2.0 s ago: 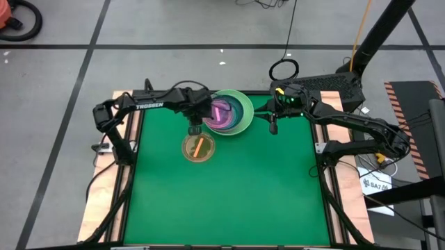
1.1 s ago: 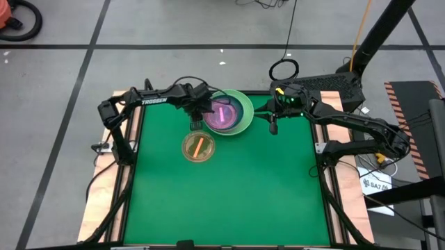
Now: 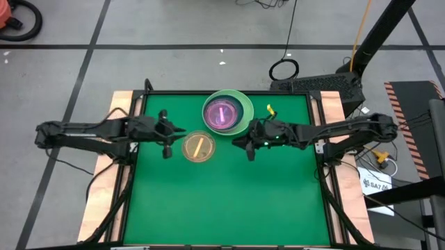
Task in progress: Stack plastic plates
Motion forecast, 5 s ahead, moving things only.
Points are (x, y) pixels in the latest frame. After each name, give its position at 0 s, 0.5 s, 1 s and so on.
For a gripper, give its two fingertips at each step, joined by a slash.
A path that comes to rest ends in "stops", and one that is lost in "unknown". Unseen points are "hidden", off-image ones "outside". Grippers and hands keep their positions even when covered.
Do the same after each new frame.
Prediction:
translucent orange plate: (198, 147) (198, 147) (198, 147) (198, 147) (198, 147) (198, 147) (197, 147) (196, 149) (196, 154) (195, 165) (216, 134)
robot's left gripper: (187, 132)/(187, 136) (162, 114)/(163, 118) (159, 117)/(160, 121) stops
robot's right gripper: (232, 142)/(233, 140) (211, 146)/(212, 144) (216, 150)/(219, 149) (213, 148)/(215, 147) (213, 148)/(215, 147) (213, 151)/(218, 149) (207, 149)/(213, 148) (209, 147)/(212, 146) (209, 146)/(209, 146) (204, 152)/(204, 152) (225, 121)/(225, 121)

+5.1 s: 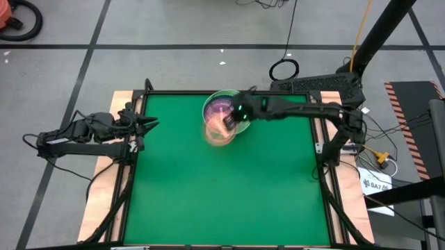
translucent orange plate: (219, 129) (221, 115) stops
robot's left gripper: (159, 119)/(160, 123) (159, 118)/(160, 122) (159, 117)/(160, 121) (163, 122)/(165, 125) (174, 142)/(174, 146) (174, 140)/(174, 144) (176, 141)/(177, 144) (175, 136)/(176, 140) stops
robot's right gripper: (230, 115)/(230, 115) (230, 102)/(230, 102) (230, 102)/(232, 101) (228, 103)/(233, 98) (244, 134)/(245, 127) (268, 142)/(268, 134) (273, 139)/(274, 131) (273, 139)/(274, 131) (276, 145)/(276, 137) (278, 141)/(279, 133) (278, 141)/(279, 133)

